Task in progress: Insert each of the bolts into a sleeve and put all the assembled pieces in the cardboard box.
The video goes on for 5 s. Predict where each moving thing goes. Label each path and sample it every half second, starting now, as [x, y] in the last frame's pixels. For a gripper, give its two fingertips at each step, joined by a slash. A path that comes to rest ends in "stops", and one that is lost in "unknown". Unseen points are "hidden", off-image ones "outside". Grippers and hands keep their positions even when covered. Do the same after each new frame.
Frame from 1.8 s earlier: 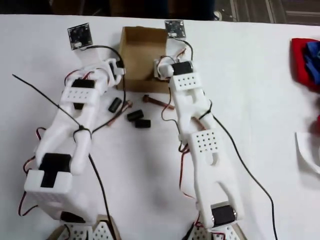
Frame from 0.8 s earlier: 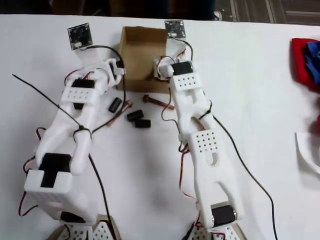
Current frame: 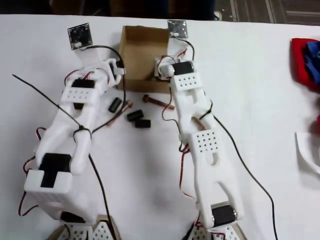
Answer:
black sleeve: [143, 124] [143, 124] [143, 124] [143, 124] [143, 124] hidden hidden hidden hidden hidden [161, 116]
left gripper: [99, 74]/[118, 67] [99, 74]/[118, 67] [99, 74]/[118, 67] [82, 65]/[101, 56] [56, 55]/[74, 44] [40, 50]/[58, 37] [38, 49]/[56, 37] [38, 49]/[56, 37] [38, 49]/[56, 37] [38, 49]/[56, 37] [41, 50]/[59, 38]
right gripper: [165, 67]/[174, 67] [162, 69]/[174, 68] [163, 60]/[177, 59] [155, 75]/[169, 73] [148, 96]/[160, 90] [143, 117]/[152, 108] [142, 127]/[147, 116] [142, 130]/[144, 119] [142, 127]/[144, 119] [143, 121]/[147, 114] [155, 119]/[161, 113]

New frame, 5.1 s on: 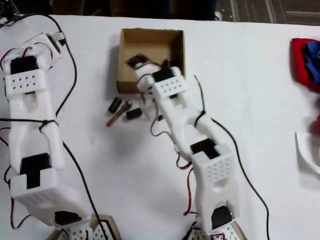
black sleeve: [161, 116] hidden hidden [206, 49] [207, 48] [213, 45] stops
left gripper: [42, 50]/[59, 38] [82, 53]/[104, 49] [97, 62]/[118, 61] [112, 71]/[133, 73] [115, 90]/[133, 96] [118, 98]/[135, 104] [116, 99]/[133, 105] [118, 104]/[134, 109] [118, 104]/[133, 110] [119, 104]/[130, 109] [117, 104]/[130, 109]
right gripper: [158, 119]/[164, 113] [162, 101]/[170, 97] [181, 76]/[190, 74] [201, 51]/[210, 50] [203, 50]/[212, 50] [208, 48]/[218, 47] stops

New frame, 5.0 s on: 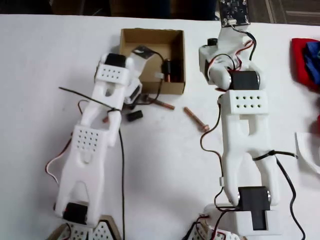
black sleeve: [213, 44] [212, 44] [212, 44] [211, 44] [211, 44] [210, 44] [207, 44] [206, 44] [194, 50] [177, 61] [169, 67]
copper bolt: [117, 111] [116, 112] [116, 112] [116, 112] [118, 111] [119, 111] hidden [121, 75] [120, 66] [115, 58] [115, 56]
left gripper: [117, 104]/[130, 109] [114, 105]/[129, 113] [113, 105]/[127, 113] [115, 106]/[126, 113] [117, 106]/[125, 112] [119, 106]/[125, 110] [118, 92]/[124, 94] [118, 72]/[124, 73] [116, 59]/[123, 59] [111, 50]/[118, 50] [110, 48]/[117, 47]
right gripper: [208, 47]/[218, 47] [208, 47]/[217, 47] [207, 47]/[217, 47] [207, 47]/[217, 47] [207, 47]/[217, 47] [205, 47]/[215, 47] [202, 47]/[212, 47] [202, 47]/[211, 47] [189, 53]/[199, 52] [172, 65]/[182, 62] [163, 70]/[174, 67]

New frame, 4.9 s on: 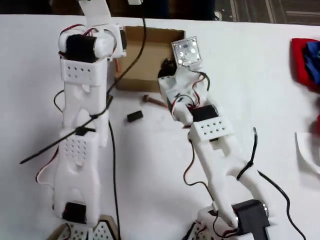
black sleeve: [170, 67] [168, 66] [162, 67] [149, 68] [144, 69] [141, 70] [139, 70] [141, 70] [142, 70] hidden hidden
copper bolt: [115, 56] [112, 59] [110, 56] [110, 42] [114, 41] [119, 42] [122, 44] [124, 47] [129, 50] [134, 53] [139, 56]
left gripper: [110, 47]/[118, 47] [106, 49]/[115, 47] [104, 47]/[113, 45] [104, 39]/[115, 36] [108, 39]/[119, 36] [113, 41]/[123, 37] [116, 43]/[126, 39] [119, 46]/[129, 42] [124, 49]/[132, 45] [129, 53]/[138, 49] [134, 56]/[143, 52]
right gripper: [163, 71]/[174, 67] [162, 70]/[173, 67] [156, 71]/[167, 68] [144, 72]/[155, 69] [139, 73]/[150, 69] [136, 74]/[147, 69] [134, 75]/[145, 70] [136, 75]/[146, 69] [137, 74]/[148, 69] [140, 73]/[150, 67] [142, 71]/[152, 66]

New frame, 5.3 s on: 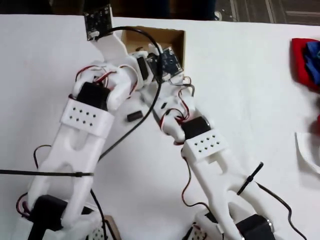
black sleeve: hidden [149, 67] [148, 67] [158, 65] [179, 55] hidden hidden hidden hidden hidden hidden
copper bolt: [142, 58] hidden hidden [158, 65] [179, 55] hidden [166, 48] [160, 56] [158, 59] [156, 61] [153, 62]
left gripper: [137, 58]/[146, 55] [138, 59]/[147, 56] [123, 52]/[141, 48] [87, 44]/[110, 31] [87, 43]/[101, 35] stops
right gripper: [143, 71]/[154, 65] [143, 71]/[154, 65] [142, 71]/[154, 65] [153, 67]/[163, 64] [174, 52]/[184, 50] [170, 45]/[179, 44] [161, 48]/[170, 47] [156, 55]/[165, 53] [154, 58]/[163, 57] [151, 60]/[160, 58] [148, 61]/[157, 59]

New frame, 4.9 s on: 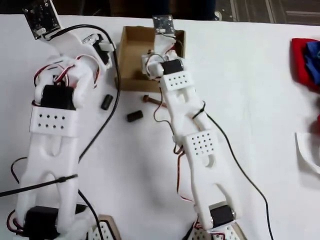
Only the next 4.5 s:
copper bolt: [153, 62] [154, 61] [157, 67] [157, 67] [157, 67] hidden [159, 69] stops
left gripper: [87, 43]/[99, 36] [87, 43]/[99, 36] [87, 43]/[99, 36] [87, 43]/[99, 36] [87, 43]/[99, 36] [87, 43]/[99, 36] [87, 43]/[99, 36] [87, 43]/[99, 36] [76, 42]/[88, 34] [47, 39]/[59, 30]
right gripper: [148, 61]/[157, 59] [149, 61]/[158, 58] [152, 67]/[161, 64] [152, 66]/[161, 64] [153, 66]/[162, 64] [153, 66]/[164, 64] [162, 57]/[176, 56] [176, 56]/[190, 56] [177, 71]/[189, 69] [156, 105]/[165, 97]

